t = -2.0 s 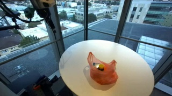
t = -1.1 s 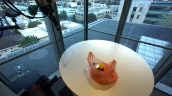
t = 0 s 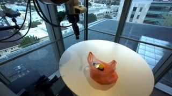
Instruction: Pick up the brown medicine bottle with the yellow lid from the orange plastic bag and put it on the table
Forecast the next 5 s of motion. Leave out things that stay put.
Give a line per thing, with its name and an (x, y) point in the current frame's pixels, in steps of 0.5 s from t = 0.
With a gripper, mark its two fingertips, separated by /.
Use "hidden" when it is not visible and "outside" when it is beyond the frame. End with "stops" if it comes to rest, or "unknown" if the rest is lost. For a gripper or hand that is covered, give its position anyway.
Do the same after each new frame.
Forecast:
brown medicine bottle with yellow lid: (101, 69) (101, 69) (101, 69) (101, 69) (101, 69) (101, 69) (101, 69) (101, 69) (101, 69) (101, 66) (99, 56)
gripper: (78, 39)/(76, 34) (80, 39)/(78, 34) (84, 43)/(82, 37) (90, 50)/(88, 44) (95, 57)/(93, 50) (98, 64)/(96, 57) (100, 68)/(98, 61) (101, 69)/(99, 62) (101, 69)/(100, 65) (101, 64)/(100, 60) (99, 53)/(98, 50)

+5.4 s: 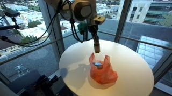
brown medicine bottle with yellow lid: (97, 47) (89, 44) (81, 45) (77, 49) (77, 51) (77, 52) stops
gripper: (97, 45)/(95, 43) (89, 41)/(87, 39) (81, 42)/(80, 40) (77, 46)/(75, 45) (77, 49)/(75, 48) (78, 50)/(76, 49) (80, 51)/(76, 48) (81, 50)/(77, 46) (79, 47)/(74, 44) (79, 44)/(74, 41) (79, 41)/(73, 38)

